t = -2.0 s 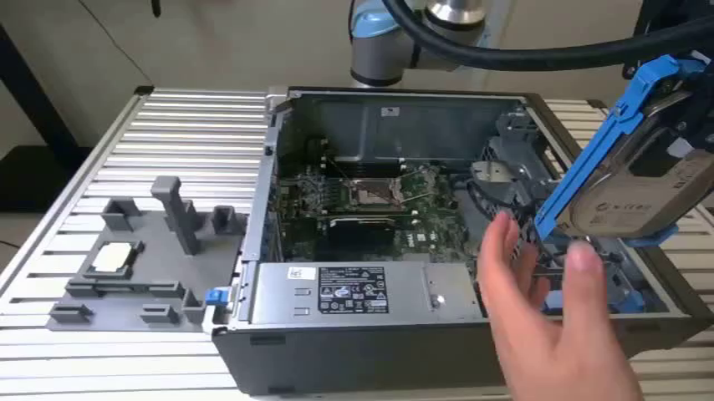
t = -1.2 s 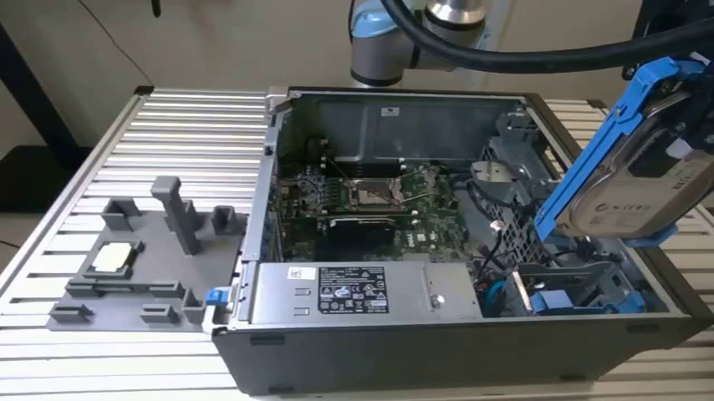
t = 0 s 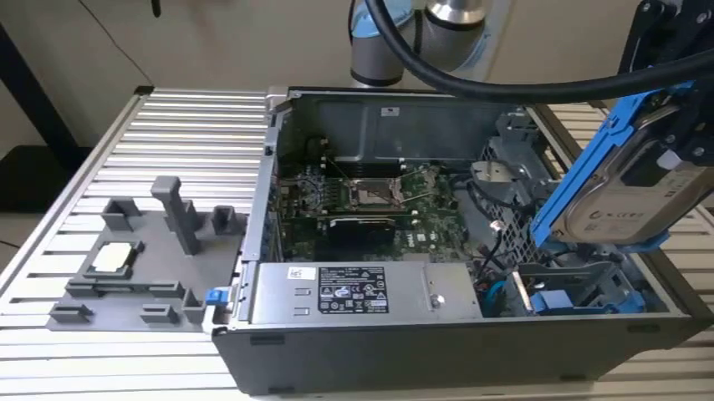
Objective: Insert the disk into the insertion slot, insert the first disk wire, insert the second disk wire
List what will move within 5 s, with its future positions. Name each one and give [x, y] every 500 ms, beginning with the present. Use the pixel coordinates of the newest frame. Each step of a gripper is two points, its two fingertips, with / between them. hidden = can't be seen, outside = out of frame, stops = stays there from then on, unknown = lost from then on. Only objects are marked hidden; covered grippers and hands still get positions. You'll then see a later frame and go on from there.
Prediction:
hard disk in blue caddy: [645, 168] [641, 172] [639, 175] [636, 179] [631, 185] [626, 192] [621, 199] [618, 206] [615, 210] [613, 215] [611, 219]
gripper: [617, 161]/[635, 182] [615, 164]/[633, 185] [613, 167]/[630, 188] [610, 171]/[627, 192] [605, 178]/[621, 199] [601, 183]/[617, 204] [597, 189]/[612, 210] [595, 196]/[610, 216] [597, 201]/[612, 221] [599, 206]/[614, 226] [598, 210]/[612, 230]

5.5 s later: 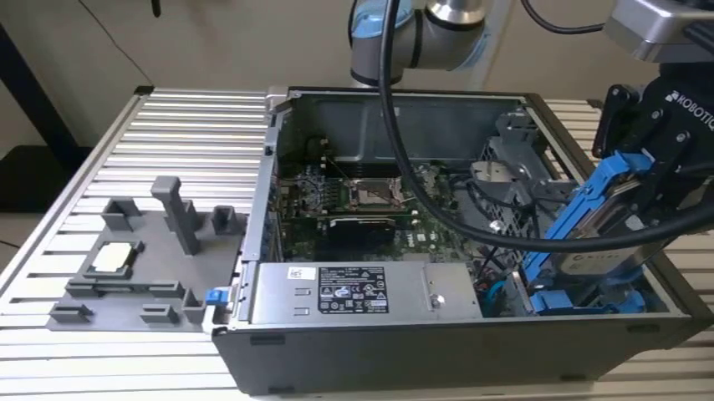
hard disk in blue caddy: [609, 224] [606, 228] [603, 232] [600, 236] [595, 242] [591, 248] [586, 254] [583, 258] stops
gripper: [595, 214]/[610, 234] [591, 216]/[605, 237] [591, 219]/[605, 239] [589, 223]/[602, 243] [584, 229]/[597, 249] [580, 235]/[592, 255] [575, 241]/[587, 261] [572, 245]/[584, 264] stops

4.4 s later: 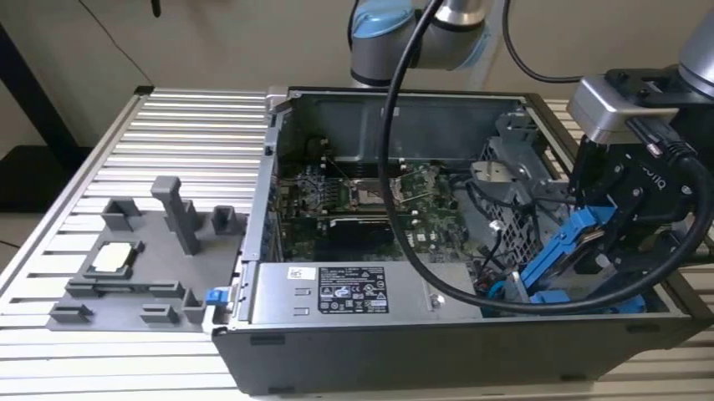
hard disk in blue caddy: [582, 263] [582, 263] [582, 262] [582, 262] [582, 261] [580, 261] [575, 270] [569, 279] [563, 288] [558, 297] [558, 297]
gripper: [570, 241]/[586, 268] [570, 241]/[586, 268] [572, 245]/[583, 264] [572, 245]/[583, 264] [572, 245]/[583, 264] [569, 243]/[580, 262] [569, 242]/[580, 262] [570, 235]/[585, 261] [575, 228]/[590, 254] [576, 220]/[590, 246] [579, 210]/[593, 236]

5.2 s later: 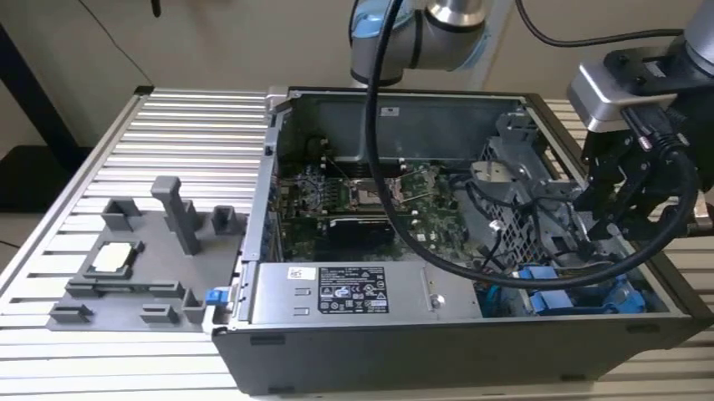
gripper: [583, 208]/[597, 234] [590, 204]/[605, 229] [592, 201]/[607, 226] [596, 197]/[611, 222] [596, 197]/[612, 221] [597, 202]/[615, 225] [591, 201]/[610, 223] [590, 201]/[609, 222] [590, 201]/[609, 221] [595, 207]/[603, 216] [596, 208]/[602, 214]

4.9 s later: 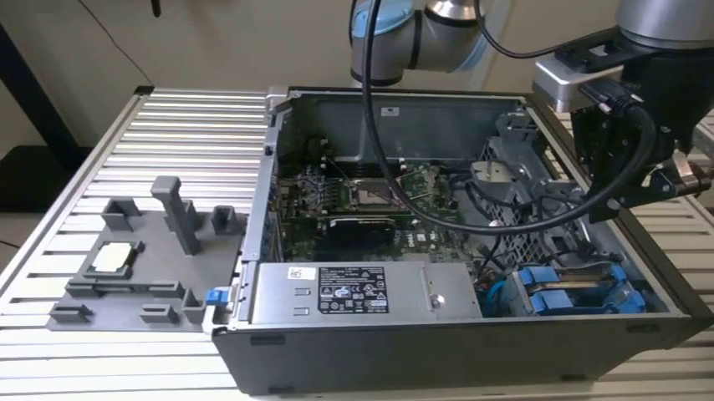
gripper: [596, 208]/[602, 214] [596, 208]/[602, 215] [598, 213]/[605, 220] [604, 222]/[610, 229] [606, 229]/[613, 236] [603, 232]/[610, 239] [599, 228]/[605, 235] [597, 226]/[603, 233] [599, 229]/[605, 236] [600, 233]/[605, 241] [602, 237]/[608, 245]

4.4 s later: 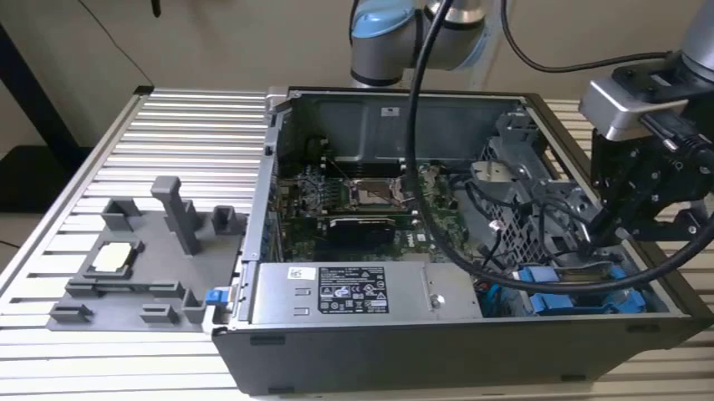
gripper: [599, 232]/[605, 240] [602, 236]/[607, 244] [605, 240]/[611, 248] [603, 243]/[609, 250] [604, 244]/[609, 252] [607, 245]/[612, 253] [605, 242]/[610, 250] [606, 248]/[611, 256] [605, 249]/[611, 257] stops

